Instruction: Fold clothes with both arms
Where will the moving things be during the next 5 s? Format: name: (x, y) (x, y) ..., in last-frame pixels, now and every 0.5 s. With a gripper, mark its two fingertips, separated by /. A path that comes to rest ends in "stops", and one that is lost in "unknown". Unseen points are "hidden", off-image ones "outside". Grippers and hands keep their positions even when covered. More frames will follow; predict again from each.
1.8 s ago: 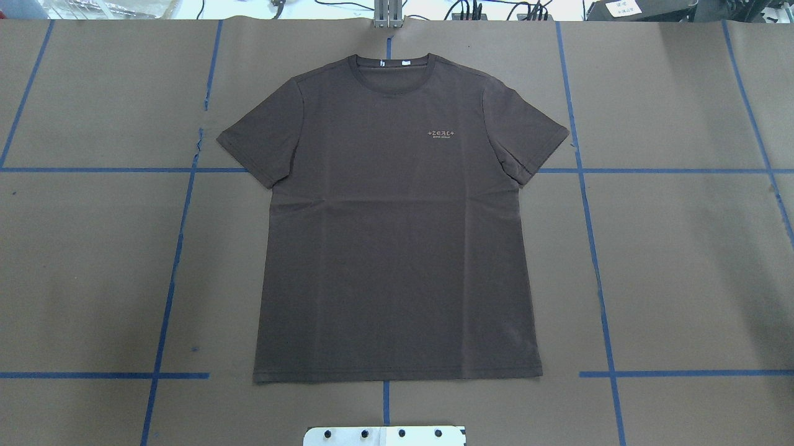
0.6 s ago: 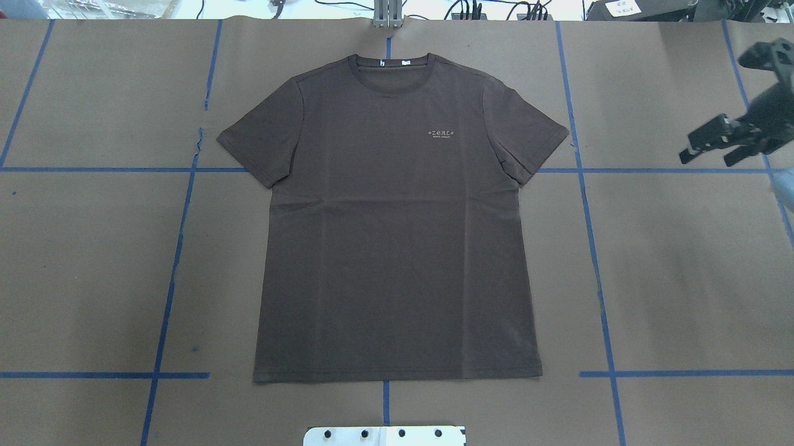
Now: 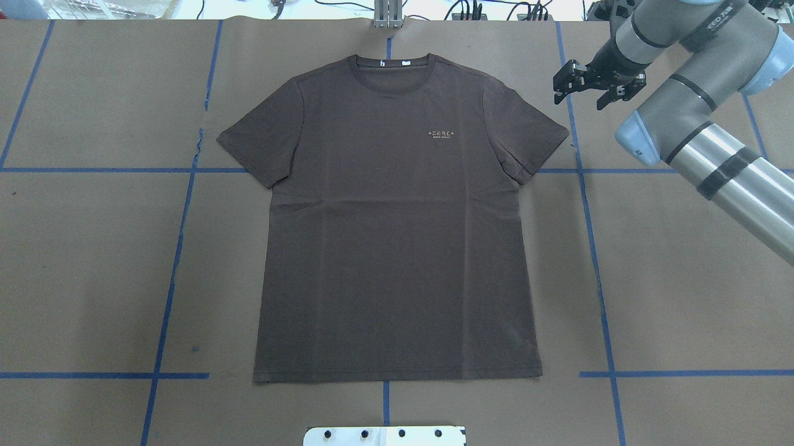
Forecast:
robot's left gripper: outside outside outside outside outside outside outside outside (85, 117)/(129, 120) (182, 122)/(221, 119) (212, 131)/(243, 129)
robot's right gripper: (556, 104)/(596, 109) (539, 117)/(572, 123) (544, 128)/(571, 133) (552, 130)/(565, 132) (542, 121)/(542, 121) (484, 115)/(484, 116) (470, 107)/(471, 107) (442, 88)/(467, 100) (474, 111)/(513, 132) (512, 146)/(552, 168) (519, 151)/(560, 174)

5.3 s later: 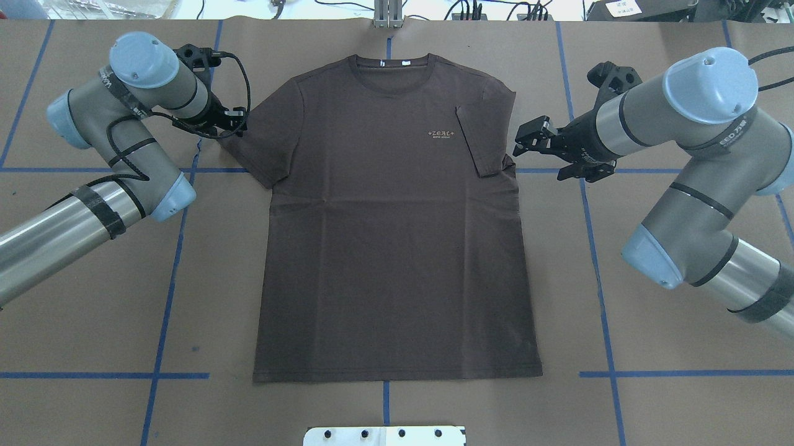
robot's left gripper: (216, 134)/(241, 133) (220, 138)/(232, 138) (239, 136)/(241, 136) (266, 121)/(268, 121) (292, 112)/(293, 112) (314, 111)/(322, 109) (296, 155)/(339, 141) (265, 194)/(310, 181) (258, 200)/(303, 187) stops
robot's right gripper: (517, 153)/(557, 175) (509, 156)/(550, 178) (503, 161)/(543, 182) (505, 164)/(546, 184) (508, 165)/(549, 186) (510, 166)/(551, 186) (500, 193)/(540, 215) (506, 309)/(548, 331) (512, 355)/(549, 379) (521, 359)/(546, 376) (532, 367)/(533, 368)

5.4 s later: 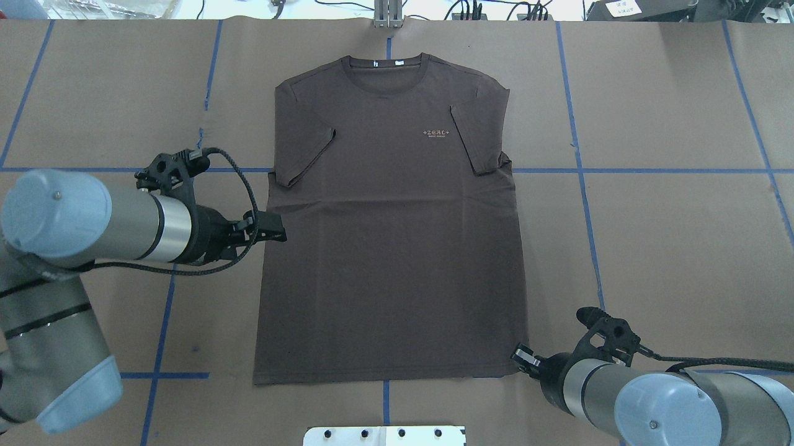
dark brown T-shirt: (393, 223) (393, 223) (393, 223) (393, 223) (393, 223) (393, 224) (402, 244) (407, 241) (405, 208) (403, 175) (401, 166)
robot's left gripper: (239, 252)/(284, 235) (236, 327)/(278, 310) (242, 370)/(282, 353) (242, 378)/(280, 362) (246, 380)/(280, 367) (270, 374)/(270, 374) (276, 377)/(277, 376) (281, 325)/(282, 325) (298, 203)/(299, 203) (292, 128)/(293, 127) (285, 108)/(285, 108)
robot's right gripper: (524, 366)/(525, 367) (523, 362)/(524, 363) (524, 362)/(525, 362) (524, 362)/(525, 363) (524, 362)/(525, 362) (524, 363)/(525, 364) (544, 400)/(545, 401) (548, 345)/(549, 346) (517, 232)/(518, 233) (509, 152)/(510, 152) (512, 115)/(513, 116)

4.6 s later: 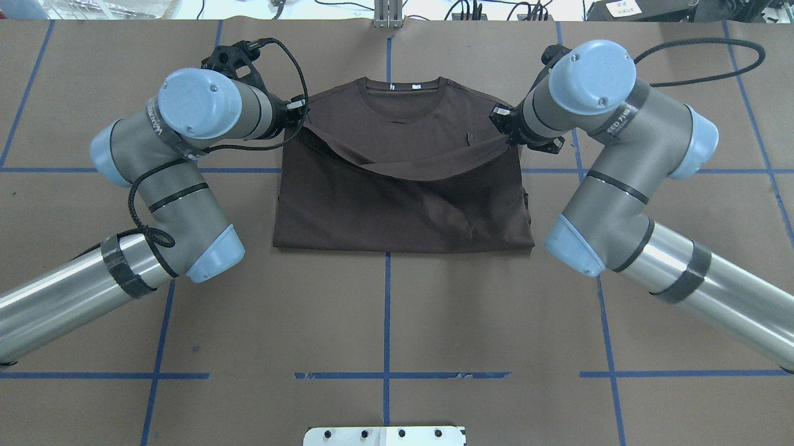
dark brown T-shirt: (403, 171) (401, 166) (402, 163) (407, 159) (409, 159) (409, 159) (409, 159) (409, 159) (409, 159) (409, 159) (423, 179)
robot's left gripper: (291, 122)/(292, 122) (285, 108)/(286, 107) (291, 103)/(292, 103) (292, 102)/(294, 101) (283, 106)/(296, 101) (272, 106)/(297, 96) stops
robot's right gripper: (510, 144)/(511, 145) (512, 113)/(513, 114) (520, 101)/(521, 102) (525, 97)/(526, 97) (521, 98)/(523, 99) (514, 105)/(538, 115) (517, 163)/(550, 182) (513, 202)/(546, 220) (517, 212)/(543, 227) (536, 224)/(536, 225) (540, 240)/(541, 240)

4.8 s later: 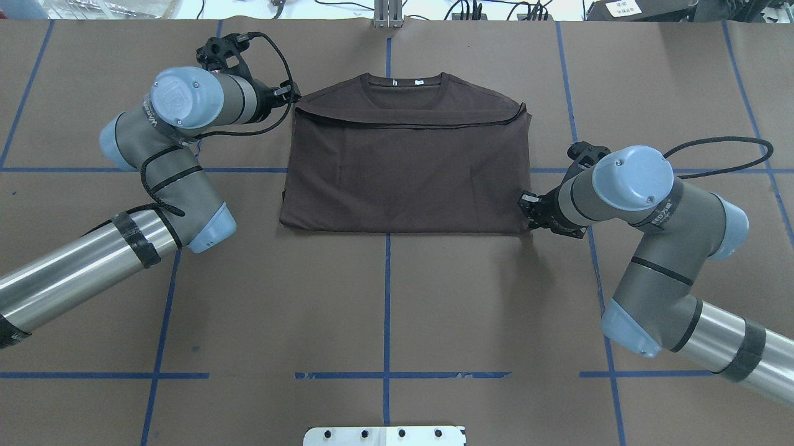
dark brown T-shirt: (408, 159) (455, 222) (469, 255) (478, 284) (481, 294) (481, 294) (478, 291) (460, 280) (431, 254) (377, 197) (375, 195)
robot's left gripper: (269, 108)/(294, 98) (272, 108)/(297, 98) (285, 144)/(310, 133) (316, 231)/(342, 218) (323, 284)/(346, 275) (321, 279)/(339, 272) (329, 272)/(332, 271) (321, 250)/(322, 250) (302, 154)/(302, 154) (301, 71)/(302, 71) (290, 88)/(309, 76)
robot's right gripper: (535, 228)/(535, 228) (564, 319)/(564, 319) (573, 426)/(592, 432) (547, 328)/(596, 352) (543, 265)/(588, 292) (544, 260)/(588, 287) (545, 260)/(589, 287) (544, 260)/(588, 287) (541, 257)/(585, 284) (528, 250)/(571, 277) (474, 246)/(516, 270)

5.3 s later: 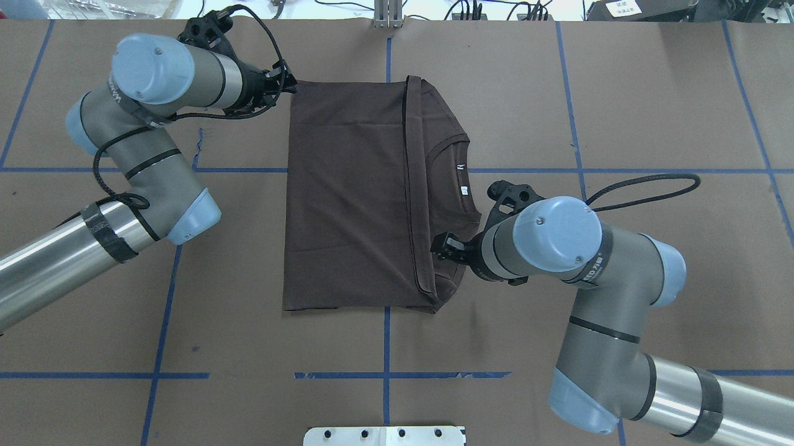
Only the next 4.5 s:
robot's right gripper: (444, 257)/(489, 275) (419, 287)/(466, 286) (412, 293)/(458, 285) (434, 297)/(479, 287) (500, 298)/(543, 282) (461, 285)/(508, 283) (427, 285)/(461, 305) (426, 284)/(452, 303) (431, 286)/(453, 302) (441, 291)/(443, 292)

